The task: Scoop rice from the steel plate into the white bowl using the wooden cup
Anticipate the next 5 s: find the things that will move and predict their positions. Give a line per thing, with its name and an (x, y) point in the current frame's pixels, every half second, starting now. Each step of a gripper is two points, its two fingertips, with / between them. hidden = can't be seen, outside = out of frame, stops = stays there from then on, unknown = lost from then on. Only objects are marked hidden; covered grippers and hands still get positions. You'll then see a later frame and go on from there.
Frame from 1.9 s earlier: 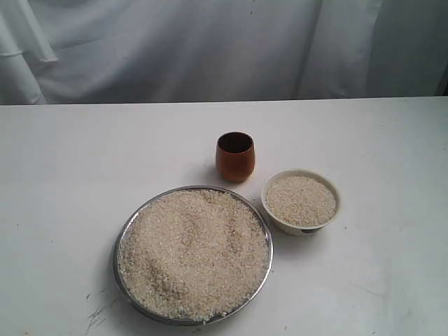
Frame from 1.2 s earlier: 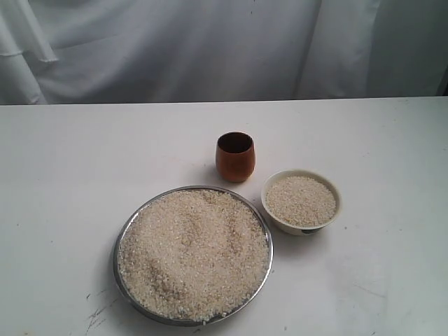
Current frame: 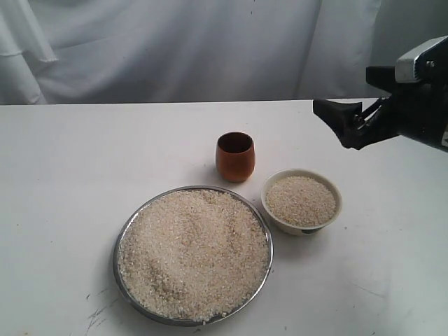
brown wooden cup: (235, 157) (235, 157) (235, 157) (235, 157) (235, 157) (235, 157) (234, 149) (233, 138) (233, 134) (218, 155) (222, 153)
robot's right gripper: (316, 105)/(365, 74) (293, 127)/(332, 91) (262, 146)/(284, 110) (238, 163)/(257, 129) (231, 168)/(252, 136) (227, 166)/(242, 142) (230, 161)/(245, 136) (223, 142)/(239, 117) (231, 148)/(248, 117) (212, 163)/(232, 130) (194, 142)/(220, 113)

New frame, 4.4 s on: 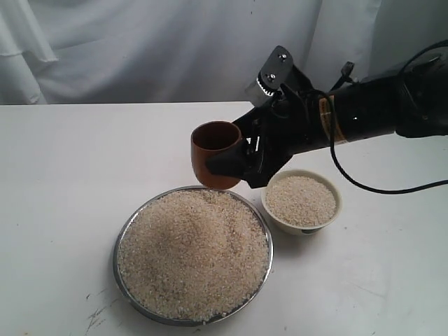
brown wooden cup: (218, 155) (222, 153) (226, 151) (230, 148) (231, 155) hidden hidden (206, 204) (220, 210) (224, 220) (222, 231)
robot's right gripper: (210, 165)/(229, 132) (198, 146)/(221, 115) (235, 160)/(265, 128) (223, 163)/(250, 121) (223, 171)/(255, 133) (223, 182)/(234, 132) (213, 203)/(191, 162) (228, 206)/(209, 162) (231, 240)/(223, 188) (246, 242)/(242, 193) (222, 250)/(218, 205)

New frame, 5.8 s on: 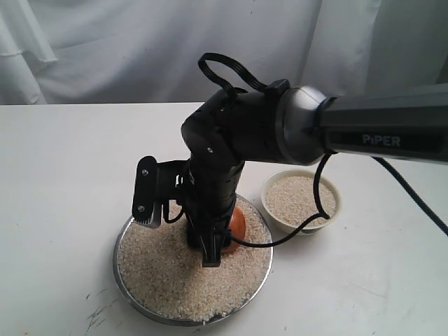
robot's right gripper: (204, 246)/(204, 201) (203, 250)/(203, 201) (215, 247)/(217, 197) (221, 241)/(223, 196) (219, 255)/(221, 211) (210, 255)/(216, 214) (209, 258)/(215, 218) (209, 265)/(214, 218) (207, 247)/(213, 192) (218, 227)/(226, 186) (227, 239)/(237, 200)

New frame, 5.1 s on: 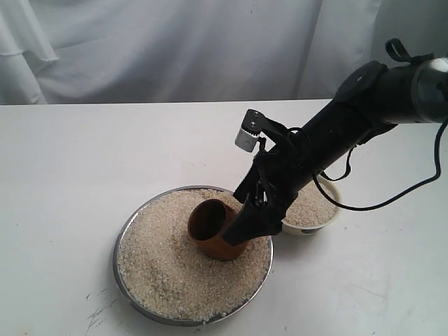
brown wooden cup: (218, 230) (218, 230) (216, 226) (207, 226) (205, 226) (201, 226) (201, 225) (201, 224) (210, 216) (216, 192) (217, 178)
robot's right gripper: (228, 241)/(238, 201) (229, 233)/(239, 199) (228, 224)/(234, 205) (213, 224)/(221, 203) (198, 240)/(214, 209) (192, 255)/(212, 219) (195, 258)/(215, 220) (197, 255)/(214, 222) (207, 241)/(218, 200) (228, 214)/(222, 168) (229, 185)/(206, 143)

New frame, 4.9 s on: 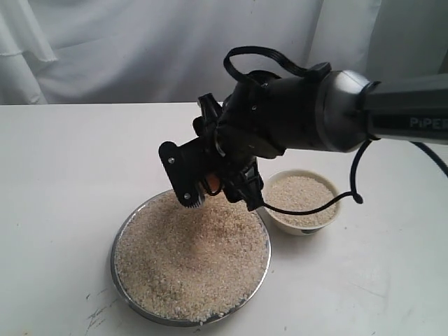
brown wooden cup: (221, 171) (210, 192) hidden (195, 226) (198, 219) (210, 204) (265, 174) (319, 143) hidden hidden hidden
robot's right gripper: (232, 184)/(212, 141) (221, 196)/(190, 162) (209, 213)/(171, 185) (203, 237)/(168, 207) (204, 245)/(178, 207) (218, 228)/(195, 187) (256, 196)/(232, 154) (326, 165)/(299, 126) (342, 158)/(308, 125) (337, 151)/(298, 125) (335, 139)/(291, 120)

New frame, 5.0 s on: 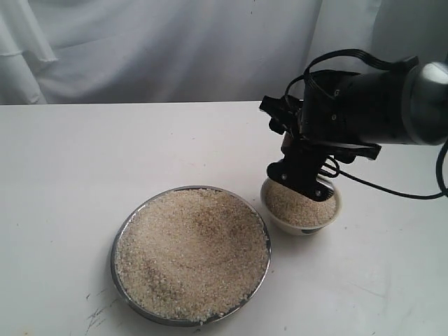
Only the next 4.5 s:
brown wooden cup: hidden hidden hidden (239, 153) (188, 163) (157, 189) (167, 210) (176, 222) (185, 227) (194, 232)
steel plate of rice: (191, 255) (191, 255) (191, 255) (191, 255) (191, 255) (191, 255) (191, 255) (192, 258) (193, 262) (194, 267)
robot's right gripper: (335, 139)/(291, 120) (335, 131)/(289, 116) (331, 147)/(288, 125) (264, 167)/(231, 136) (209, 166)/(172, 142) (177, 184)/(137, 166) (179, 199)/(136, 192) (194, 211)/(151, 203) (209, 228)/(166, 217) (212, 246)/(168, 231)

